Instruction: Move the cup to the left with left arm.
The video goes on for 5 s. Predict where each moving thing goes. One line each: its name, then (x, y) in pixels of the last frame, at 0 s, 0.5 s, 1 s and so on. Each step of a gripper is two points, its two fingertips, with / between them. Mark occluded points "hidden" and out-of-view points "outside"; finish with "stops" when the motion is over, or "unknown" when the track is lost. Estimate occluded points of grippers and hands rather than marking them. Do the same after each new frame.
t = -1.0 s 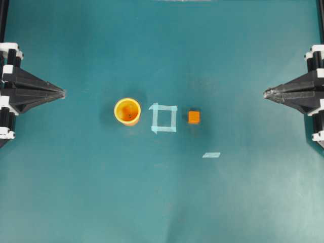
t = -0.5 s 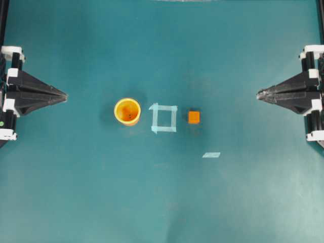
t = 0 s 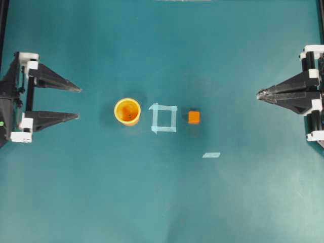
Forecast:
orange plastic cup: (128, 112) (128, 112) (128, 112) (129, 112) (133, 114) (135, 115) (130, 115) (119, 114) (95, 114) (73, 116) (68, 122)
left gripper: (82, 90)/(79, 116) (100, 95)/(99, 124) (113, 101)/(111, 128) (122, 105)/(122, 130) (138, 105)/(139, 130) (145, 105)/(147, 130) (139, 105)/(142, 130) (128, 105)/(130, 130) (106, 105)/(108, 130) (87, 108)/(87, 132) (83, 114)/(80, 139)

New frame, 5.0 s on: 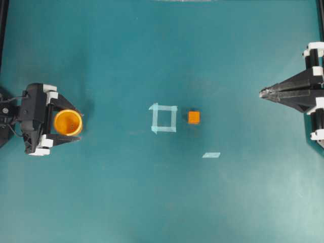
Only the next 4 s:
orange plastic cup: (68, 123) (60, 121) (52, 120) (48, 119) stops
left gripper: (84, 114)/(81, 139) (77, 113)/(74, 138) (69, 112)/(66, 137) (65, 112)/(62, 136) (64, 111)/(61, 136) stops

